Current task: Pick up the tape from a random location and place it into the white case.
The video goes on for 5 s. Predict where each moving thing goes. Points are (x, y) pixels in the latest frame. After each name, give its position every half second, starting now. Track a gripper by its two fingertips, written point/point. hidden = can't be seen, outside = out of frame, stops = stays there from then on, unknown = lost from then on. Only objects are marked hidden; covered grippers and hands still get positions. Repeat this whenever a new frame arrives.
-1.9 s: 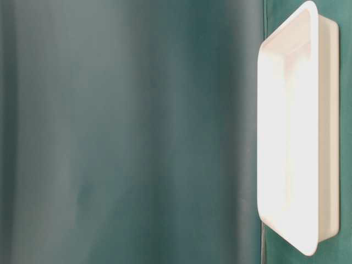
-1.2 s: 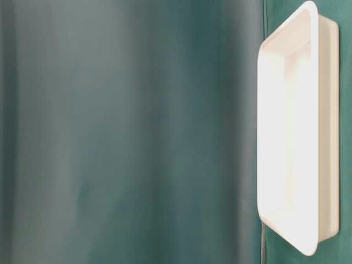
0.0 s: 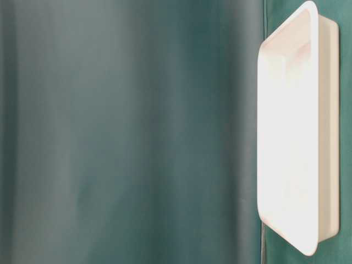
left gripper: outside outside (76, 244)/(86, 245) (54, 119)/(79, 117) outside outside outside (206, 0)/(212, 9) (205, 0)/(210, 8) (216, 0)/(221, 7) outside

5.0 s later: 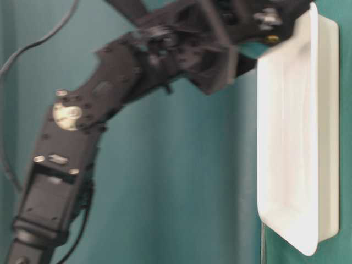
white tape roll: hidden hidden hidden hidden hidden hidden (275, 23) (200, 18) (170, 12) (158, 11) (156, 11)
left gripper: outside outside outside outside outside outside (286, 0)/(275, 7) (207, 0)/(200, 3) (174, 0)/(167, 1) (162, 0)/(155, 0) (160, 0)/(154, 0)

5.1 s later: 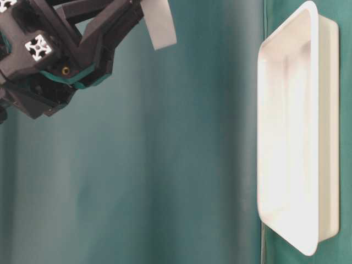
white tape roll: (156, 11) (156, 11) (154, 26) (154, 66) (164, 107) (169, 133) (170, 138) (169, 137) (169, 137) (188, 139) (249, 144)
left gripper: (160, 0)/(154, 0) (160, 0)/(154, 0) (158, 13)/(153, 16) (160, 51)/(156, 59) (169, 93)/(165, 100) (175, 120)/(170, 127) (176, 125)/(171, 132) (176, 125)/(171, 132) (176, 125)/(171, 132) (195, 126)/(189, 133) (260, 131)/(253, 137)

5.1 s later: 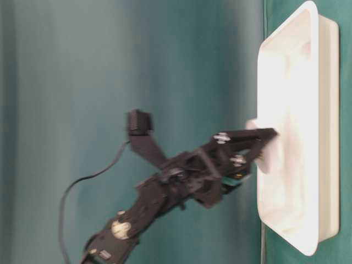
white tape roll: (265, 146) (277, 146) (288, 140) (296, 136) stops
left gripper: (276, 132)/(269, 138) (291, 132)/(284, 137) (266, 128)/(258, 137) (232, 128)/(224, 141) (174, 139)/(171, 152) (175, 134)/(172, 144) (155, 175)/(156, 180) (117, 238)/(119, 242) outside outside outside

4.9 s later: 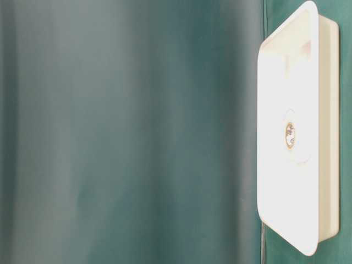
right gripper: outside outside outside outside (138, 39)/(145, 13) (130, 87)/(140, 45) (142, 149)/(142, 127) (173, 204)/(159, 217) (236, 196)/(225, 209) (274, 193)/(262, 202) (296, 193)/(280, 198)

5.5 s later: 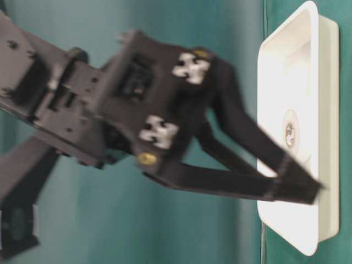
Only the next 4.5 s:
red tape roll: hidden hidden hidden hidden hidden hidden (269, 168) (209, 165) (204, 164) (205, 164)
right gripper: (318, 193)/(298, 194) outside outside outside outside outside (272, 175)/(264, 174) (212, 172)/(205, 171) (207, 172)/(200, 170) (207, 172)/(200, 170)

